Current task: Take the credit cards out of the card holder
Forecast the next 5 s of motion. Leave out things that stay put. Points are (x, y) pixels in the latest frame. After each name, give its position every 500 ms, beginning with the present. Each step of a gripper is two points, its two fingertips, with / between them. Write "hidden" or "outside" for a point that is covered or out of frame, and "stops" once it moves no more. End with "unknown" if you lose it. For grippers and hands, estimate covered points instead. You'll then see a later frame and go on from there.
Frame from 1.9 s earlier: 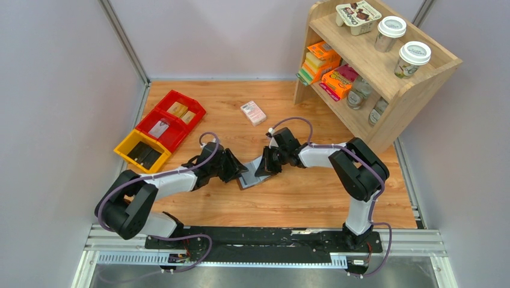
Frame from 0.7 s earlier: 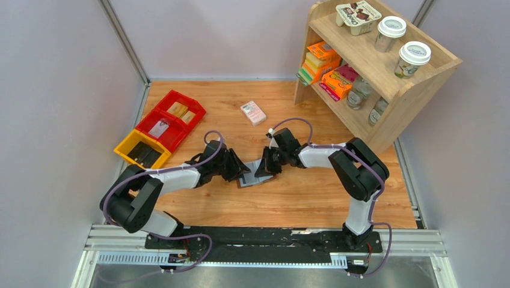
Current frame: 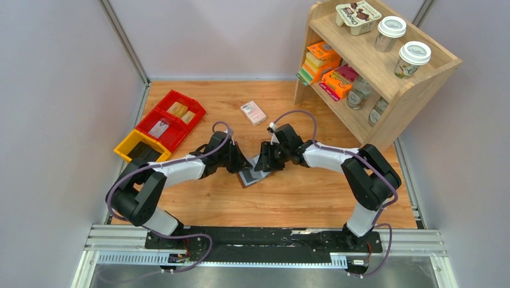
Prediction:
robot's left gripper: (252, 167)/(252, 167) (261, 163)/(264, 161) (266, 163)/(271, 161) (265, 161)/(271, 159) (255, 155)/(261, 153) (245, 165)/(249, 164) (243, 171)/(247, 171) (244, 173)/(244, 173) stops
robot's right gripper: (255, 169)/(263, 170) (263, 162)/(273, 161) (265, 161)/(273, 159) (264, 159)/(266, 159) (265, 166)/(266, 166) (260, 159)/(262, 159) (255, 163)/(258, 163) (255, 163)/(256, 163) (253, 162)/(253, 162) (254, 166)/(254, 166) (255, 168)/(255, 168)

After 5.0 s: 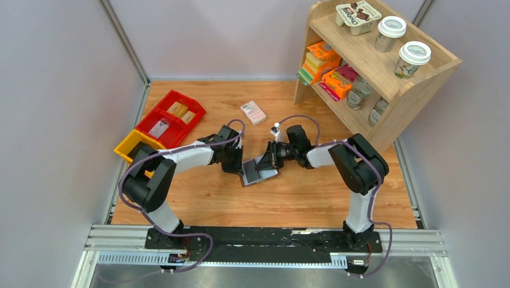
black credit card: (252, 171) (253, 170) (255, 170) (256, 169) (257, 169) (257, 169) (264, 165) (271, 161) (273, 157) (273, 151) (273, 148)
robot's left gripper: (243, 174)/(243, 174) (243, 175)/(243, 175) (244, 174)/(244, 174) (244, 174)/(244, 174) (245, 174)/(245, 174) (245, 173)/(245, 173) (244, 171)/(244, 171) (236, 157)/(243, 159) (251, 152)/(262, 166) (267, 158)/(273, 172) (270, 155)/(270, 155)
robot's right gripper: (255, 168)/(255, 168) (257, 167)/(257, 167) (262, 165)/(262, 165) (262, 165)/(264, 166) (260, 165)/(262, 166) (262, 166)/(262, 166) (273, 163)/(273, 163) (277, 158)/(277, 158) (278, 154)/(278, 154) (278, 147)/(278, 147) (278, 146)/(278, 146)

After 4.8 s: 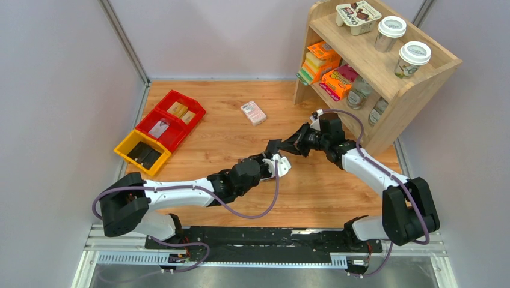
black credit card: (273, 148) hidden hidden hidden (147, 156) (147, 156) (147, 157) hidden hidden hidden hidden
robot's left gripper: (267, 152)/(271, 157) (267, 154)/(267, 154) (226, 137)/(226, 137) (165, 145)/(165, 145) (142, 143)/(142, 143) (140, 147)/(143, 144) (131, 149)/(138, 141) (174, 129)/(184, 126) (170, 144)/(191, 140) (185, 154)/(204, 152) (213, 159)/(228, 158)
robot's right gripper: (278, 146)/(278, 146) (275, 142)/(278, 146) (271, 134)/(278, 140) (268, 142)/(277, 147) (265, 149)/(276, 152) (265, 149)/(277, 152) (265, 148)/(277, 151) (249, 159)/(265, 156) (246, 178)/(264, 170) (248, 175)/(263, 169) (256, 170)/(259, 169)

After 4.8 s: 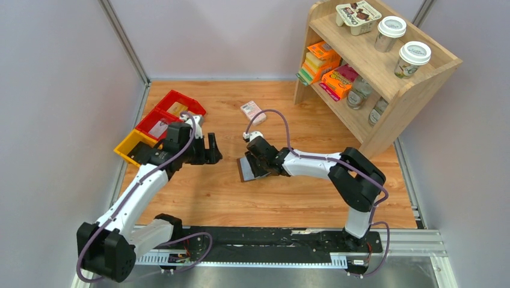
robot's left gripper: (204, 157)/(221, 156) (235, 162)/(242, 162) (244, 168)/(247, 168) stops
robot's right gripper: (254, 171)/(259, 168) (257, 169)/(259, 169) (257, 169)/(259, 168) (266, 165)/(273, 164) (278, 161)/(291, 159) (261, 155)/(269, 154) (256, 161)/(262, 162) (257, 163)/(259, 163) (256, 161)/(257, 161) (252, 161)/(253, 161) (249, 162)/(251, 163)

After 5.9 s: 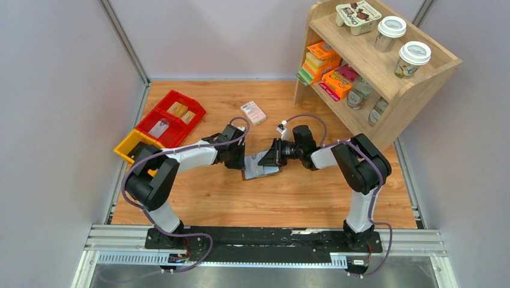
brown card holder: (261, 165) (261, 165) (261, 165) (257, 165) (253, 164) stops
silver credit card: (257, 164) (263, 163) (268, 161) (266, 146) (264, 131) (261, 121) (253, 118) (223, 116) (179, 118) (167, 126) (168, 131)
robot's left gripper: (244, 169)/(244, 169) (244, 169)/(244, 169) (243, 168)/(245, 168) (230, 159)/(245, 160) (237, 135)/(250, 129) (250, 131)/(256, 124) (257, 124)/(257, 124) (222, 118)/(222, 118) (172, 123)/(172, 123) (168, 127)/(168, 127) (169, 130)/(170, 129)
robot's right gripper: (259, 162)/(259, 163) (264, 162)/(264, 162) (272, 159)/(272, 159) (275, 145)/(275, 145) (269, 130)/(269, 130) (264, 122)/(264, 122) (259, 123)/(259, 123) (268, 129)/(279, 132) (284, 135)/(303, 135) (288, 139)/(308, 138) (289, 138)/(310, 137)

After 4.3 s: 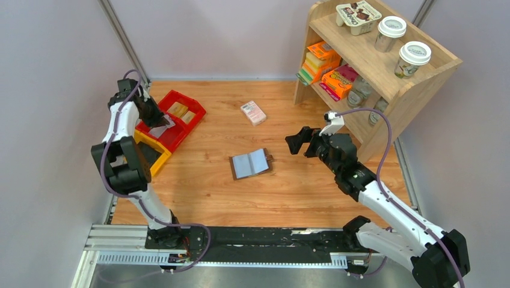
silver credit card: (166, 124) (168, 130) (169, 132) stops
robot's left gripper: (168, 123)/(168, 123) (170, 131)/(170, 131) (166, 134)/(170, 130) (156, 127)/(162, 122) (190, 142)/(200, 140) (186, 156)/(201, 153) (192, 164)/(206, 161) (206, 162)/(219, 159) (229, 158)/(235, 156) (244, 156)/(246, 156) (255, 158)/(257, 157)
robot's right gripper: (287, 138)/(307, 137) (289, 138)/(310, 137) (291, 140)/(312, 140) (291, 139)/(313, 137) (260, 153)/(279, 147) (237, 171)/(254, 161) (241, 174)/(256, 165) (248, 170)/(253, 167) (252, 168)/(253, 167) (251, 169)/(252, 168) (250, 162)/(262, 159)

